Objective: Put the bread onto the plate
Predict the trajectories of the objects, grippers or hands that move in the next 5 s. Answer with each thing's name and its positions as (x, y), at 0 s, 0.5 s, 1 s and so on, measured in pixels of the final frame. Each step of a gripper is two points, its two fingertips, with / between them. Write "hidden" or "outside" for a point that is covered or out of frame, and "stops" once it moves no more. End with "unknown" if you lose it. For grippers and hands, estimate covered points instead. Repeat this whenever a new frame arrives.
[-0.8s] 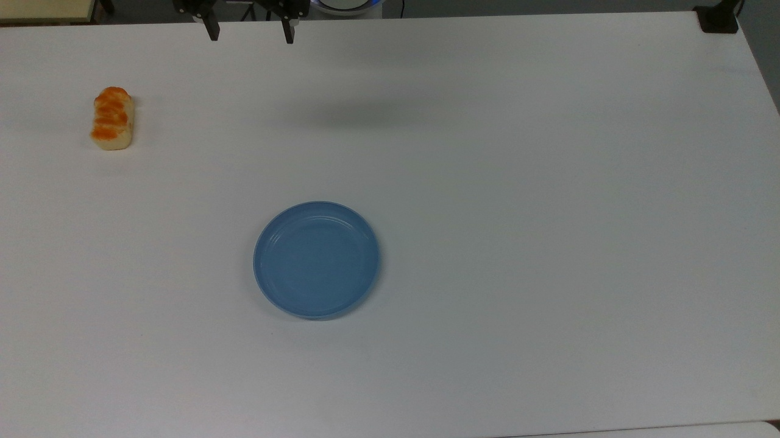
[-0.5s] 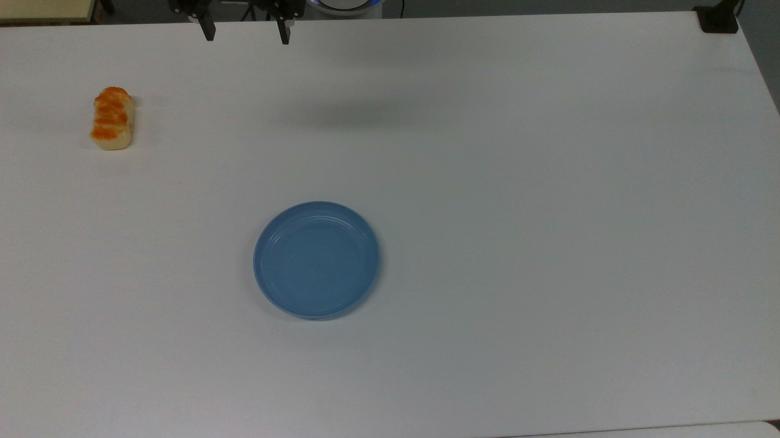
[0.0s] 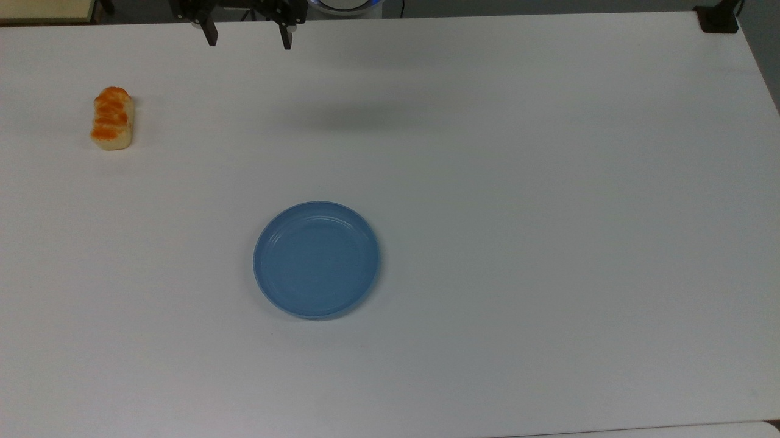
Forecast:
gripper: (222, 49)/(287, 49) (234, 55)/(299, 54) (226, 53)/(292, 53) (223, 49)/(290, 49) (223, 30)/(291, 29) (224, 30)/(291, 30) (137, 17)/(203, 18) (94, 56)/(150, 57) (97, 112)/(147, 116) (100, 130)/(148, 135) (136, 150)/(152, 151)

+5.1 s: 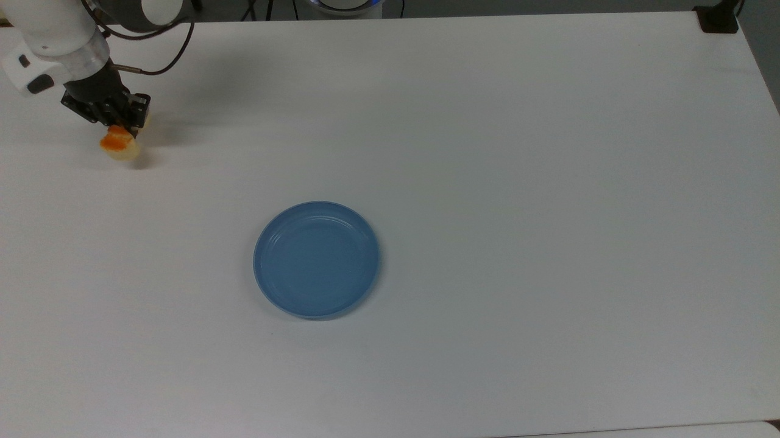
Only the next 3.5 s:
golden bread loaf: (127, 130) (170, 147) (270, 188) (313, 225) (322, 250) (324, 258) stops
gripper: (143, 149)/(153, 149) (176, 159)/(185, 161) (277, 202)/(285, 204) (320, 237)/(328, 240) (328, 261)/(336, 264) (294, 250)/(342, 269) (239, 176)/(293, 200) (197, 7)/(258, 22)

